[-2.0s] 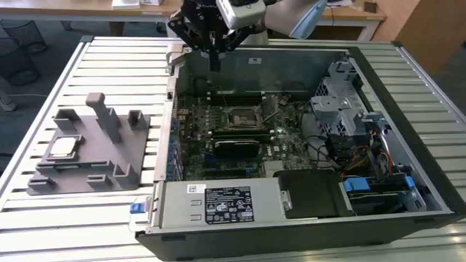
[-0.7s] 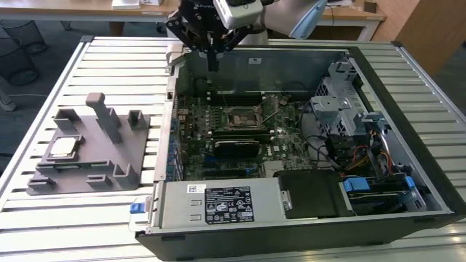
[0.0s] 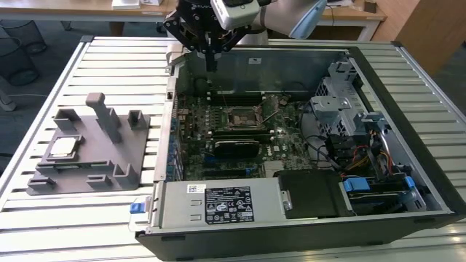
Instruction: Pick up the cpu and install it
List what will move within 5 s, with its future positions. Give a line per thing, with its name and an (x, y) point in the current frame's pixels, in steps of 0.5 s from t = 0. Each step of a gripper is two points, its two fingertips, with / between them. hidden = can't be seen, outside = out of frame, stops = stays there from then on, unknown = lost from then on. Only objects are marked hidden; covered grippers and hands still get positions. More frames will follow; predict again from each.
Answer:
gripper: (211, 75)/(211, 75) (210, 75)/(210, 75) (209, 75)/(209, 75) (208, 75)/(208, 75) (208, 75)/(207, 75) (207, 75)/(206, 75) (205, 76)/(205, 76) (204, 76)/(204, 76) (203, 76)/(202, 76) stops

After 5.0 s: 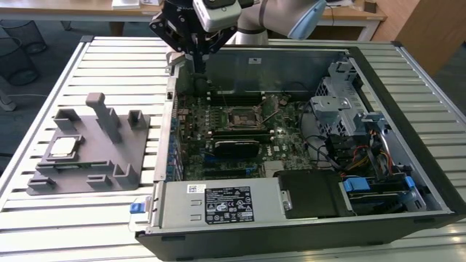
gripper: (200, 76)/(200, 76) (198, 76)/(197, 76) (193, 76)/(193, 76) (188, 76)/(188, 76) (182, 77)/(182, 77) (170, 77)/(170, 77) (158, 78)/(157, 78) (145, 79)/(145, 79) (133, 79)/(132, 79) (120, 80)/(119, 80) (107, 82)/(107, 82)

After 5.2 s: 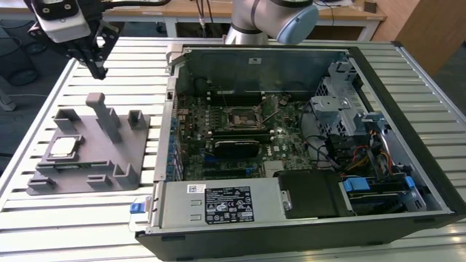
gripper: (103, 83)/(103, 83) (96, 86)/(96, 86) (89, 90)/(88, 90) (80, 93)/(80, 93) (68, 94)/(68, 94) (55, 95)/(54, 95) (45, 96)/(44, 96) (37, 97)/(37, 97) (34, 98)/(33, 98) (34, 100)/(34, 100) (35, 103)/(35, 103)

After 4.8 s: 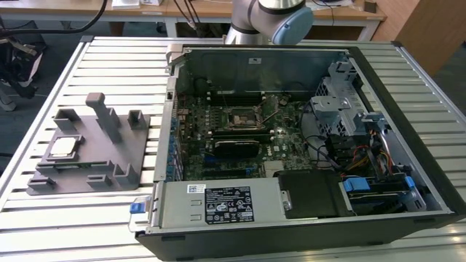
gripper: (35, 102)/(34, 102) (36, 104)/(35, 104) (42, 106)/(30, 106) (48, 109)/(26, 109) (55, 112)/(21, 112) (58, 114)/(21, 115) (60, 118)/(24, 119) (61, 120)/(26, 121) (62, 121)/(27, 122) stops

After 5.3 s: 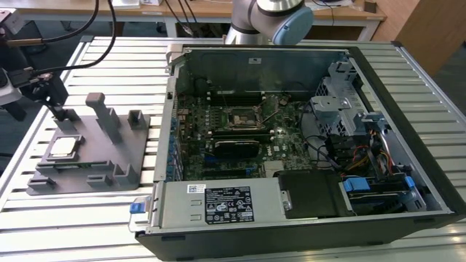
gripper: (64, 123)/(29, 124) (66, 126)/(31, 127) (67, 128)/(32, 130) (68, 129)/(33, 131) (69, 130)/(34, 132) (70, 131)/(35, 133) (70, 133)/(37, 134) (71, 133)/(37, 135) (72, 134)/(38, 136) stops

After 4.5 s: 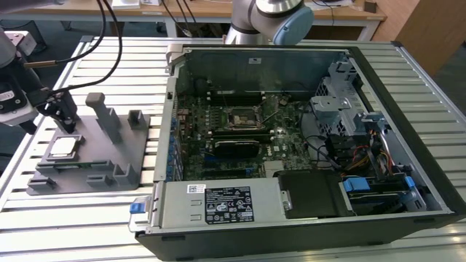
gripper: (73, 135)/(39, 137) (73, 136)/(40, 138) (74, 137)/(41, 139) (74, 138)/(42, 140) (75, 139)/(43, 141) (76, 141)/(44, 143) (76, 143)/(44, 145) (75, 145)/(44, 147) (77, 147)/(45, 149) stops

